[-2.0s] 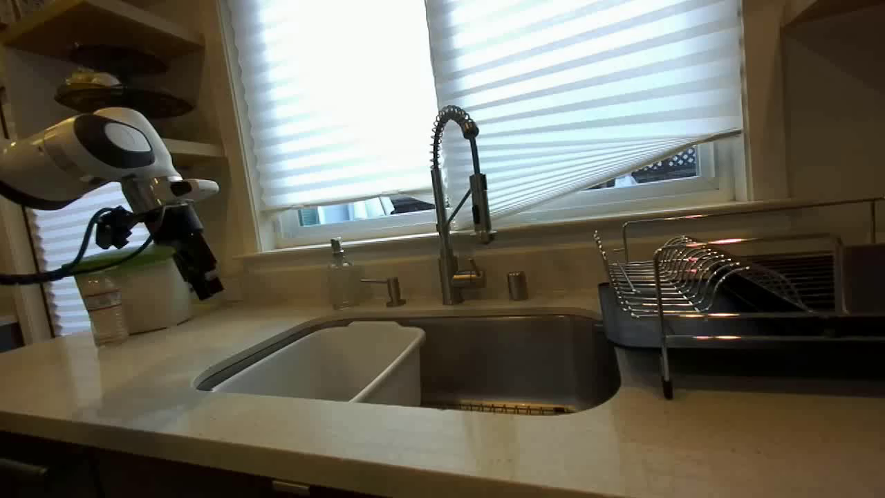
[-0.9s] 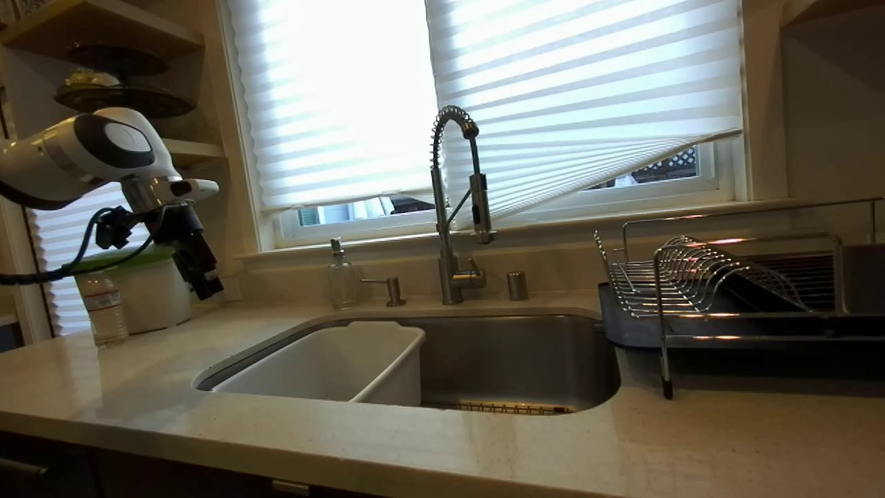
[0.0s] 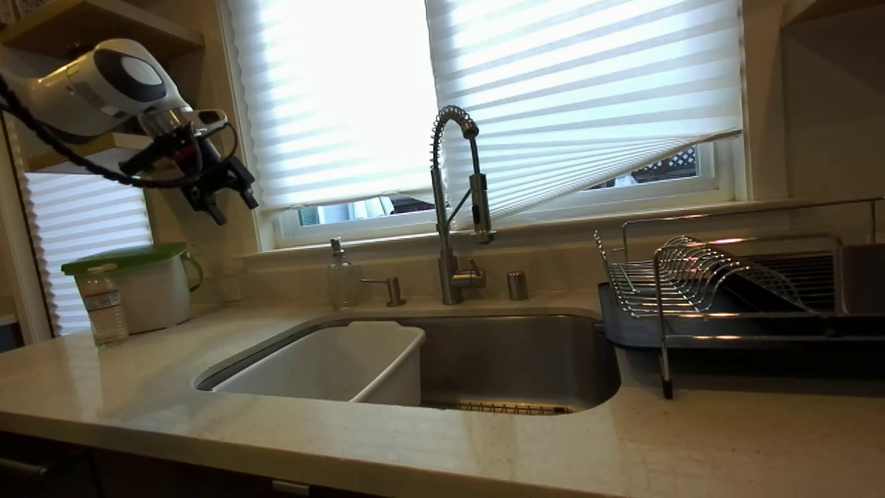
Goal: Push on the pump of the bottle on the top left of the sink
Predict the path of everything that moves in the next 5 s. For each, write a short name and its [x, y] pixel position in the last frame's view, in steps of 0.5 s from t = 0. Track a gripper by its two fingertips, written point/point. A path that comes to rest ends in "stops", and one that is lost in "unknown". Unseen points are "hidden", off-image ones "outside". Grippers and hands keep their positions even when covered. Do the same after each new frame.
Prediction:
gripper: [255, 208]/[227, 224] [295, 195]/[261, 210] [321, 209]/[289, 223] [329, 210]/[298, 224] [329, 210]/[298, 224] [333, 213]/[302, 226] [341, 220]/[310, 234] [346, 230]/[315, 242] [345, 236]/[314, 247] [344, 240]/[318, 249] [344, 242]/[322, 249]

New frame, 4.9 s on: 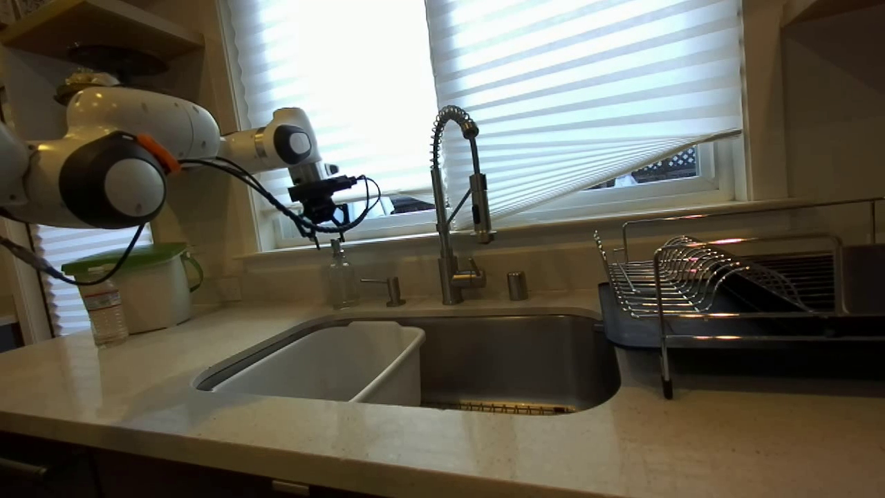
gripper: [344, 242]/[321, 249] [341, 245]/[327, 250] [339, 246]/[328, 249] [336, 248]/[325, 250] [334, 249]/[322, 251] [333, 249]/[321, 251] [339, 245]/[313, 250] [337, 235]/[308, 240] [324, 229]/[309, 232] [312, 232]/[312, 232] [314, 233]/[314, 233]

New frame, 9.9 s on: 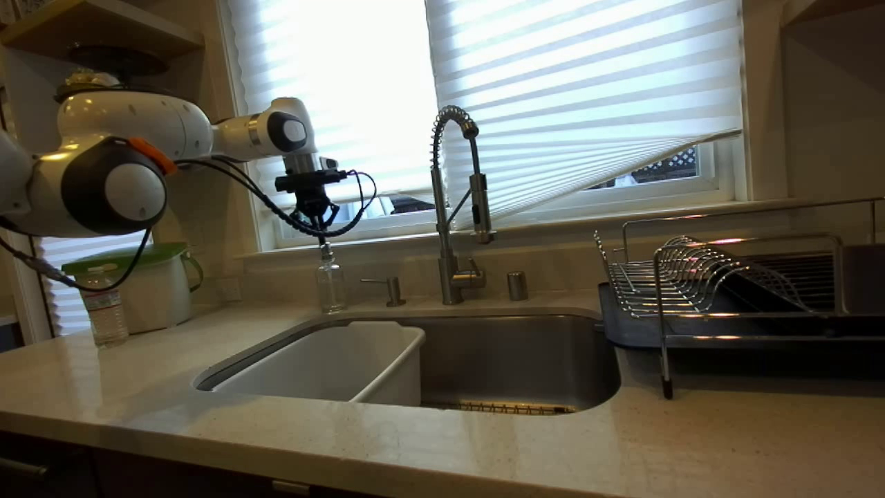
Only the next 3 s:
gripper: [325, 243]/[325, 243] [324, 244]/[323, 244] [324, 244]/[323, 244] [322, 243]/[322, 243] [322, 242]/[321, 242] [322, 238]/[322, 238] [318, 226]/[315, 227]

